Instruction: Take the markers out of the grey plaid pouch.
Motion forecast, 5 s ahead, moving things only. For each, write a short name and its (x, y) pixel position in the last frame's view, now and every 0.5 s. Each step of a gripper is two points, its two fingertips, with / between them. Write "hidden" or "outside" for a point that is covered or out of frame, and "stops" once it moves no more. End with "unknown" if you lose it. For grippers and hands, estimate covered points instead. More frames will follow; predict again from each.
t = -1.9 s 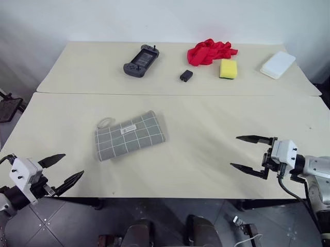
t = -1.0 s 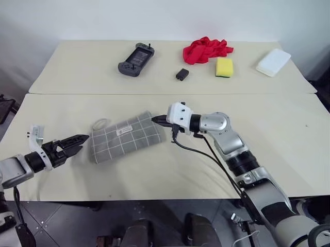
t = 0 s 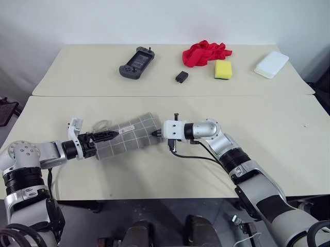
grey plaid pouch: (127, 136) (127, 136) (146, 124) (165, 112) (189, 118) (192, 126) (190, 127) (187, 126) (186, 122) (182, 125) (187, 125)
left gripper: (111, 141)/(119, 133) (112, 140)/(115, 137) (130, 128)/(133, 126) (148, 116)/(151, 114) (172, 120)/(173, 121) (175, 131)/(176, 135) (174, 132)/(175, 137) (173, 131)/(175, 136) (174, 130)/(175, 131) (169, 133)/(171, 133) (171, 132)/(173, 132)
right gripper: (151, 133)/(152, 134) (153, 133)/(154, 134) (184, 117)/(183, 123) (215, 101)/(212, 112) (215, 99)/(213, 111) (186, 113)/(183, 121) (174, 116)/(174, 121) (170, 118)/(169, 121) (197, 104)/(197, 105) (238, 98)/(237, 99) (253, 105)/(252, 108)

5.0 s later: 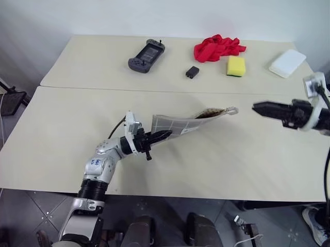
grey plaid pouch: (187, 125) (208, 133) (210, 143) (206, 134) (206, 133) (205, 137) (204, 141) (202, 142) (202, 142) (203, 139) (207, 135)
left gripper: (171, 132)/(173, 132) (186, 134)/(188, 134) (189, 143)/(191, 144) (186, 134)/(187, 135) (186, 134)/(188, 135) (188, 135)/(189, 136) (188, 140)/(190, 141) (188, 141)/(189, 142) (187, 141)/(189, 142) (189, 140)/(191, 141) (193, 141)/(195, 143)
right gripper: (253, 105)/(252, 108) (272, 90)/(270, 97) (217, 128)/(217, 129) (214, 122)/(214, 124) (209, 122)/(210, 124) (199, 134)/(200, 136) (196, 140)/(197, 142) (189, 143)/(191, 146) (189, 142)/(191, 147) (194, 134)/(197, 146) (198, 133)/(202, 145)

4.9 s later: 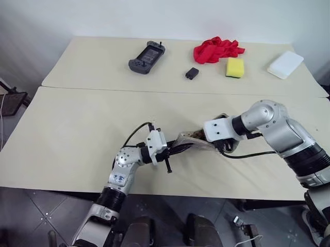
grey plaid pouch: (206, 136) (210, 134) (206, 130) (199, 126) (196, 125) (197, 128) (194, 131) (199, 134) (206, 134) (208, 139) (209, 142)
green highlighter marker: hidden hidden hidden hidden hidden hidden (205, 125) (217, 107) (270, 79) (276, 116) (281, 139)
left gripper: (192, 142)/(194, 144) (196, 138)/(197, 139) (193, 134)/(195, 134) (188, 126)/(190, 125) (185, 126)/(187, 126) (185, 133)/(187, 133) (184, 136)/(185, 135) (185, 142)/(186, 142) (188, 143)/(189, 143) (188, 145)/(190, 145) (188, 146)/(190, 146)
right gripper: (197, 133)/(201, 145) (201, 132)/(205, 143) (196, 130)/(199, 142) (191, 126)/(194, 137) (191, 124)/(193, 131) (193, 124)/(195, 128) (196, 122)/(197, 128) (212, 96)/(205, 110) (262, 72)/(258, 75) (272, 100)/(261, 109) (259, 112)/(251, 127)

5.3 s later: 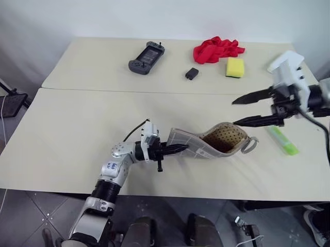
grey plaid pouch: (208, 142) (208, 142) (205, 143) (203, 145) (199, 145) (196, 145) (194, 140) (196, 140) (199, 136) (200, 134) (204, 133)
left gripper: (188, 146)/(189, 146) (188, 146)/(189, 147) (187, 146)/(189, 147) (187, 146)/(189, 147) (185, 146)/(187, 147) (183, 146)/(185, 147) (181, 141)/(183, 142) (184, 142)/(185, 143) (184, 140)/(186, 143) (179, 135)/(182, 141) (183, 135)/(185, 144)
right gripper: (232, 103)/(233, 123) (210, 131)/(214, 139) (199, 140)/(204, 146) (193, 144)/(196, 150) (185, 146)/(188, 152) (180, 147)/(183, 153) (182, 138)/(186, 149) (187, 135)/(191, 147) (188, 133)/(192, 144) (190, 130)/(189, 139) (201, 126)/(192, 137)

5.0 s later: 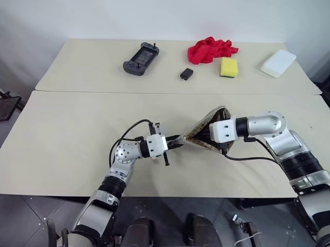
grey plaid pouch: (204, 133) (203, 134) (200, 126) (194, 122) (195, 120) (195, 122) (196, 125) (189, 123) (178, 117) (188, 123) (197, 131)
left gripper: (183, 135)/(185, 144) (186, 142)/(188, 144) (187, 125)/(189, 125) (180, 124)/(181, 124) (180, 127)/(182, 128) (181, 127)/(183, 128) (182, 127)/(183, 128) (177, 121)/(178, 120) (167, 108)/(167, 106) (174, 125)/(175, 124) (179, 134)/(181, 134)
right gripper: (201, 126)/(192, 137) (197, 130)/(194, 139) (196, 123)/(196, 137) (190, 122)/(191, 133) (192, 121)/(190, 129) (193, 123)/(193, 130) (195, 125)/(197, 132) (194, 125)/(195, 129) (189, 123)/(189, 125) (195, 103)/(196, 105) (203, 111)/(203, 116)

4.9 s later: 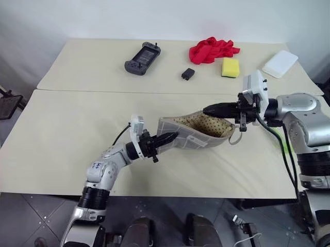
grey plaid pouch: (195, 132) (203, 128) (205, 130) (205, 131) (205, 131) (204, 131) (202, 134) (198, 136) (194, 136) (195, 134) (197, 132)
left gripper: (177, 134)/(179, 134) (187, 133)/(188, 133) (186, 136)/(188, 137) (186, 137)/(187, 138) (186, 137)/(187, 137) (186, 137)/(187, 137) (186, 137)/(187, 137) (186, 138)/(187, 139) (184, 138)/(186, 139) (183, 138)/(184, 139) (182, 138)/(183, 139)
right gripper: (203, 110)/(203, 112) (203, 117)/(203, 134) (210, 109)/(210, 125) (211, 108)/(210, 130) (209, 104)/(208, 128) (207, 122)/(209, 131) (197, 132)/(199, 136) (186, 137)/(189, 142) (183, 138)/(186, 143) (194, 123)/(195, 128) (210, 99)/(209, 105)

